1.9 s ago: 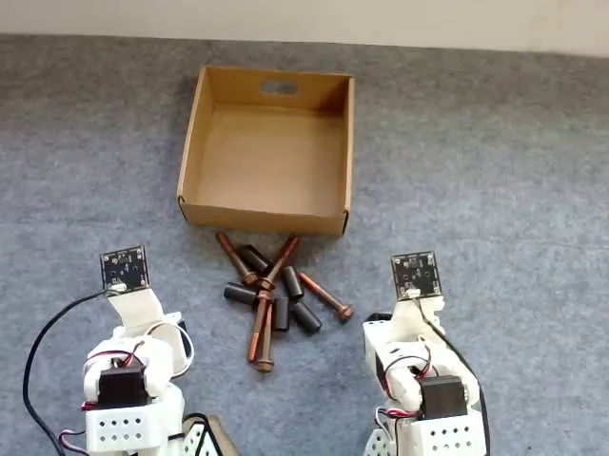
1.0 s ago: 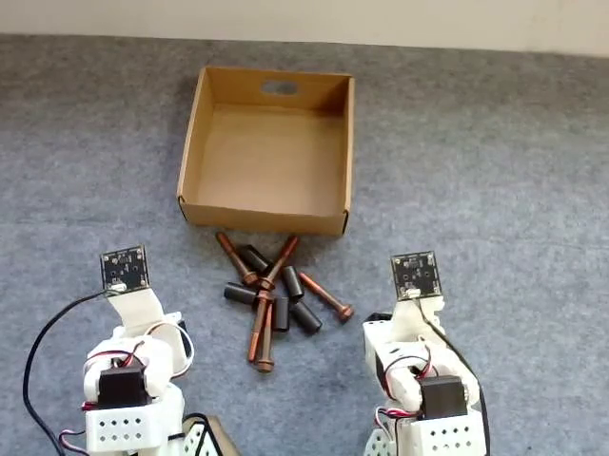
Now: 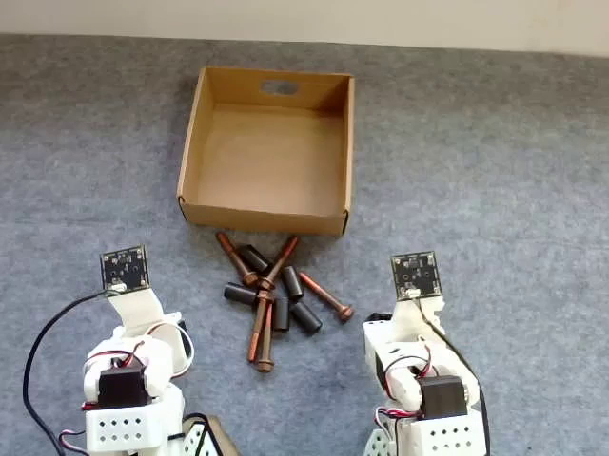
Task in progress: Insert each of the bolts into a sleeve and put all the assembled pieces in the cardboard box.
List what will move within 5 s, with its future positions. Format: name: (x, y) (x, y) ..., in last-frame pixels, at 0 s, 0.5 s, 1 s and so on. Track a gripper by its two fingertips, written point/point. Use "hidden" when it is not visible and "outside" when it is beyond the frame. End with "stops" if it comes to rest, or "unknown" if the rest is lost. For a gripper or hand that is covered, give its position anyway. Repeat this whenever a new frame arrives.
right gripper: (397, 329)/(404, 328) (397, 329)/(404, 328) (391, 329)/(399, 327) (363, 330)/(373, 326) (332, 337)/(342, 331) (326, 339)/(340, 330) (323, 340)/(340, 330) (314, 329)/(337, 321) (305, 316)/(330, 311) (302, 319)/(324, 312) (300, 321)/(317, 312)

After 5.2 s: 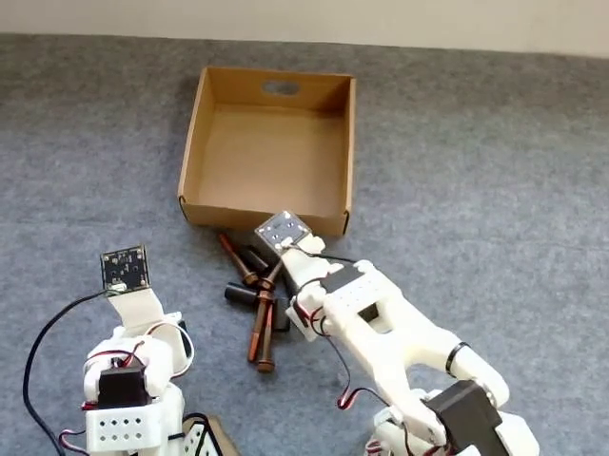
copper bolt: (266, 337) (266, 337) (266, 337) (266, 337) (266, 337) (266, 337) (266, 337) (266, 337) (266, 337) (259, 336) (243, 327)
copper bolt: (259, 326) (259, 326) (259, 326) (259, 326) (259, 326) (259, 326) (259, 326) (259, 326) hidden hidden (242, 316)
left gripper: (146, 332)/(153, 330) (146, 332)/(153, 330) (147, 331)/(155, 330) (152, 325)/(159, 325) (145, 300)/(153, 303) (138, 268)/(145, 271) (201, 274)/(210, 276) (249, 317)/(265, 323) (247, 326)/(273, 335) (244, 324)/(267, 333) (227, 316)/(252, 324)
right gripper: (299, 322)/(314, 313) (382, 307)/(399, 303) (395, 320)/(412, 317) (391, 324)/(408, 320) (391, 317)/(408, 313) (390, 306)/(407, 303) (389, 293)/(407, 290) (387, 300)/(404, 298) stops

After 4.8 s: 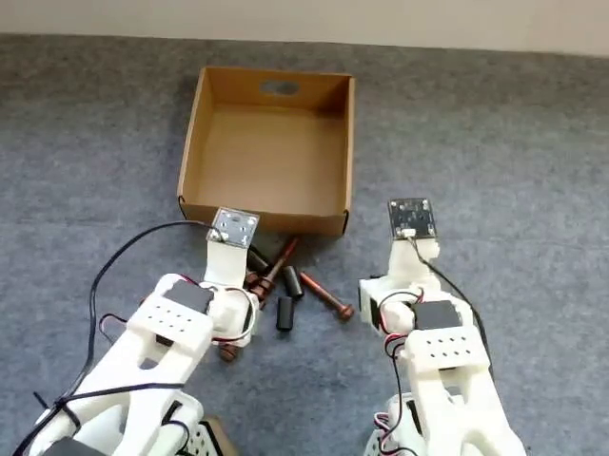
copper bolt: (243, 327) (243, 327) hidden hidden hidden hidden (164, 302) (165, 324) (165, 324) (162, 310) (160, 299)
left gripper: (229, 316)/(255, 323) (224, 316)/(248, 325) (230, 329)/(248, 339) (234, 333)/(250, 342) (234, 332)/(245, 342) (196, 300)/(205, 310) (142, 307)/(148, 318) (136, 331)/(145, 345) (133, 323)/(178, 360) (131, 316)/(165, 328) (129, 309)/(154, 302)

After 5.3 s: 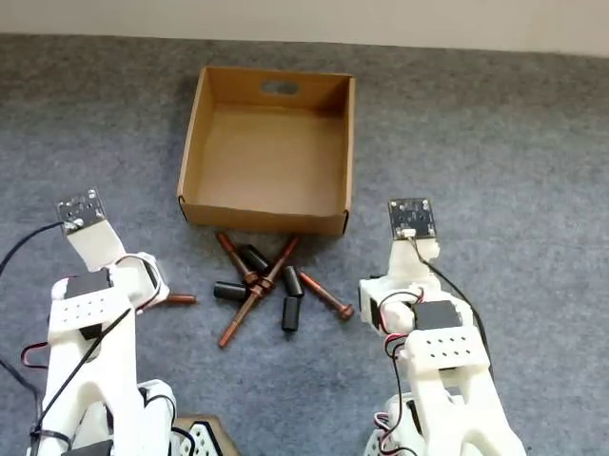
black sleeve: hidden hidden hidden hidden hidden hidden hidden hidden hidden (380, 279) (354, 224)
copper bolt: (160, 299) (162, 297) (160, 288) (160, 288) (160, 289) (158, 280) (156, 272) (157, 274) (159, 273) hidden (226, 141)
left gripper: (129, 309)/(150, 297) (133, 305)/(164, 294) (147, 290)/(168, 285) (150, 287)/(168, 285) (152, 284)/(168, 285) (152, 272)/(166, 276) (151, 256)/(168, 261) (153, 254)/(171, 259) (156, 256)/(169, 259) (155, 228)/(167, 231) (218, 136)/(237, 140)
right gripper: (387, 300)/(404, 298) (387, 300)/(404, 298) (387, 300)/(404, 298) (387, 300)/(404, 298) (387, 300)/(404, 298) (387, 300)/(404, 298) (387, 300)/(404, 298) (387, 300)/(404, 298) (387, 300)/(404, 298) (368, 278)/(391, 277) (341, 219)/(367, 217)

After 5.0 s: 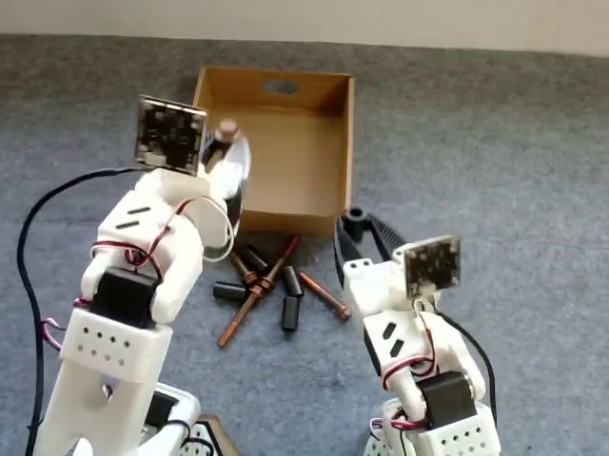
copper bolt: (226, 141) (279, 123) (328, 136) (358, 155) (366, 164) (365, 163) (363, 164) (355, 167) (351, 164) (354, 160) (353, 155)
left gripper: (218, 136)/(237, 140) (270, 111)/(292, 114) (320, 123)/(342, 128) (350, 143)/(372, 149) (359, 151)/(381, 157) (358, 149)/(380, 155) (356, 150)/(378, 157) (347, 154)/(369, 161) (343, 150)/(364, 157) (346, 145)/(367, 152) (343, 139)/(366, 145)
right gripper: (341, 219)/(367, 217) (342, 206)/(368, 205) (341, 212)/(366, 211) stops

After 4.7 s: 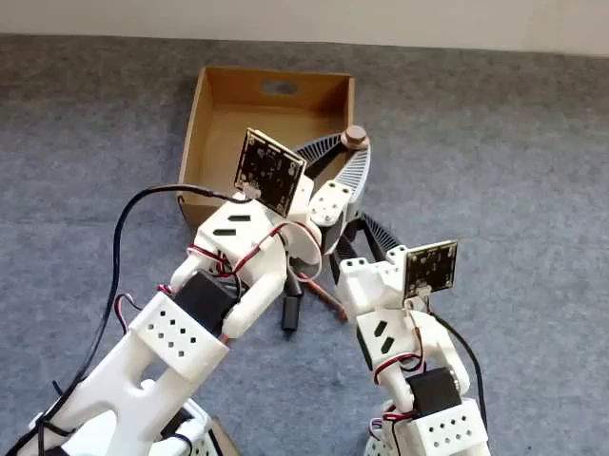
copper bolt: (353, 155) (353, 155) (355, 159) (356, 161) (356, 163) (355, 163) (357, 163) (360, 165) (359, 172) (357, 180) (344, 191)
left gripper: (344, 139)/(366, 145) (343, 140)/(365, 145) (346, 143)/(368, 149) (348, 146)/(370, 151) (348, 148)/(370, 153) (346, 149)/(368, 154) (349, 148)/(371, 154) (353, 150)/(374, 157) (352, 157)/(373, 165) (350, 164)/(371, 173) (336, 178)/(358, 185)

